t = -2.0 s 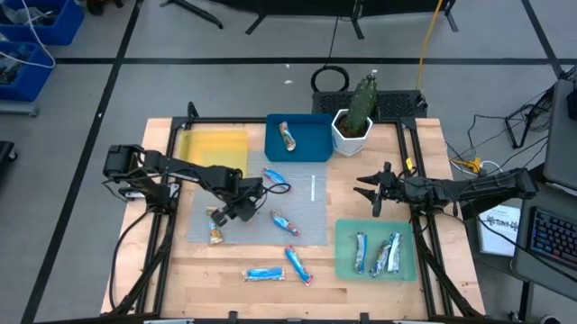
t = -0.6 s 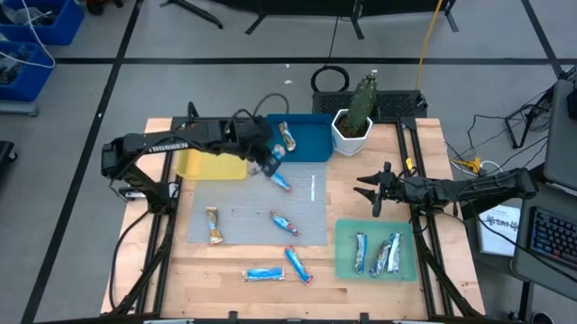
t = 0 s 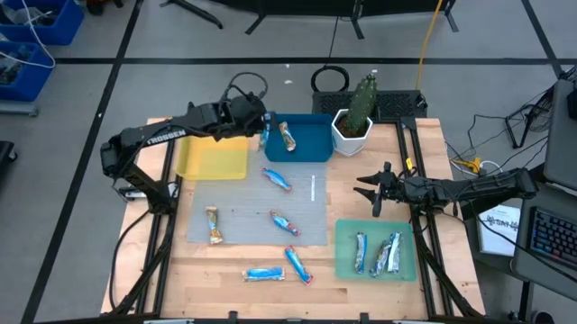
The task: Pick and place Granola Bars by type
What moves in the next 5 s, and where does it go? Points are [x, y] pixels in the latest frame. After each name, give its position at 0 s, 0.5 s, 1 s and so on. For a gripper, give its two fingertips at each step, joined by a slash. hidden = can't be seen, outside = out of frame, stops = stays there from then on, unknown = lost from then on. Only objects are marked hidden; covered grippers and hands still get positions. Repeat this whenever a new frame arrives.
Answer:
blue granola bar: [264, 135] [275, 133] [279, 135] stops
robot's left gripper: [262, 124]/[262, 124] [272, 123]/[272, 123] [276, 125]/[276, 125] [276, 130]/[276, 130] [274, 132]/[276, 132] [272, 131]/[278, 130] [292, 126]/[304, 128] [290, 119]/[305, 125] [284, 107]/[296, 121] [282, 106]/[289, 128] [253, 112]/[256, 137]

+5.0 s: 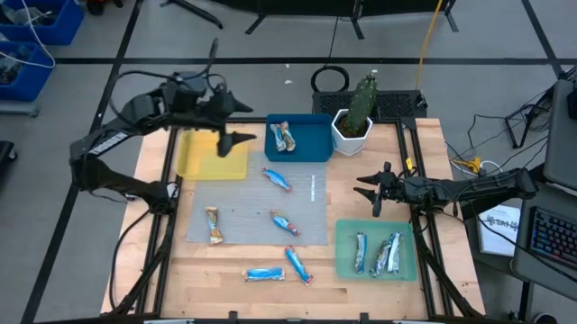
robot's left gripper: [253, 112]/[256, 137] [228, 138]/[220, 166] [231, 177]/[218, 204] [241, 202]/[234, 228] [253, 229]/[248, 255] [261, 256]/[259, 281] [259, 260]/[260, 284] [257, 260]/[259, 283] [258, 262]/[259, 279] [261, 265]/[262, 276] [269, 278]/[269, 282]

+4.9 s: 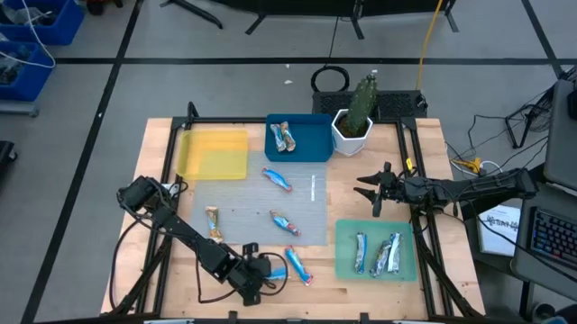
blue granola bar: [270, 274] [269, 289] [271, 271] [284, 221] [295, 158] [292, 88] [288, 45] [287, 45] [291, 77] [296, 109] [299, 128]
robot's left gripper: [267, 274]/[267, 279] [266, 288]/[266, 290] [267, 277]/[267, 278] [283, 222]/[283, 223] [296, 167]/[296, 168] [287, 93]/[288, 94] [284, 50]/[285, 51] [286, 53]/[287, 53] [293, 87]/[294, 87] [297, 111]/[298, 111] [300, 131]/[301, 131]

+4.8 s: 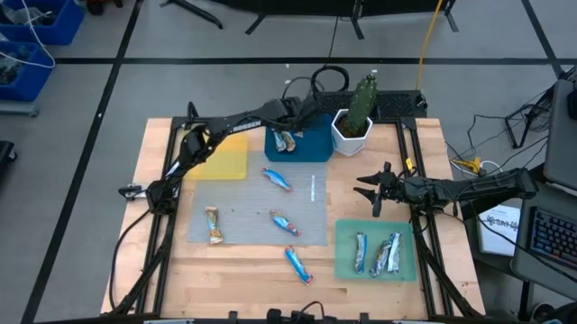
blue granola bar: [298, 124] [299, 133] [300, 140] [300, 140] stops
robot's left gripper: [297, 124]/[298, 124] [298, 138]/[299, 138] [298, 138]/[299, 138] [299, 141]/[299, 141] [299, 140]/[302, 140] [299, 140]/[302, 140] [299, 139]/[304, 139] [300, 139]/[308, 139] [292, 121]/[301, 121] [287, 100]/[296, 102] [274, 95]/[282, 101]

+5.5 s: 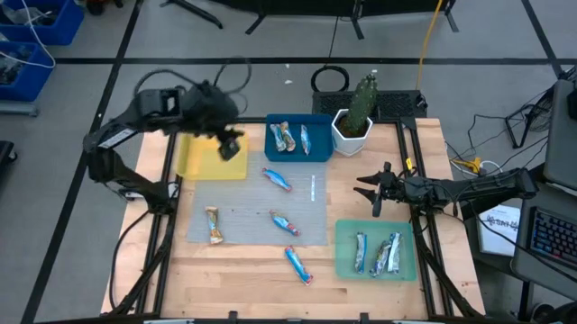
brown granola bar: [214, 225] [214, 225] [214, 225] [214, 225] [214, 225] [214, 225] [214, 225] [214, 225] hidden [241, 205] [253, 180]
robot's left gripper: [238, 123]/[243, 133] [223, 179]/[224, 191] [211, 202]/[219, 209] [205, 205]/[215, 207] [207, 210]/[217, 209] [204, 216]/[214, 214] [209, 216]/[216, 215] [212, 214]/[215, 214] [224, 203]/[226, 203] [240, 188]/[241, 188] [257, 162]/[258, 162]

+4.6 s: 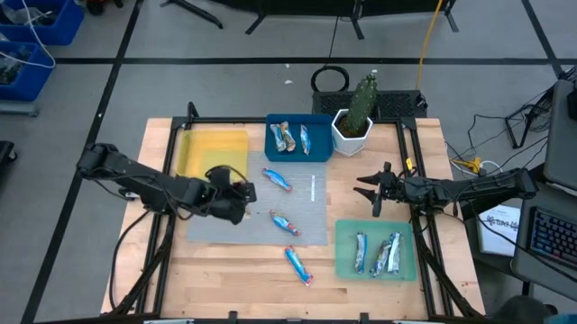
brown granola bar: [241, 205] [256, 174] [272, 144] [285, 132] [287, 133] [291, 134] [293, 128] [296, 131] [296, 133] [294, 138] [295, 138]
robot's left gripper: [244, 185]/[245, 185] [259, 155]/[260, 155] [272, 125]/[273, 125] [286, 112]/[287, 111] [287, 116]/[288, 116] [291, 122]/[292, 122] [293, 115]/[293, 114] [294, 119]/[295, 119] [295, 123]/[296, 122] [294, 127]/[295, 127] [295, 128]/[297, 127]

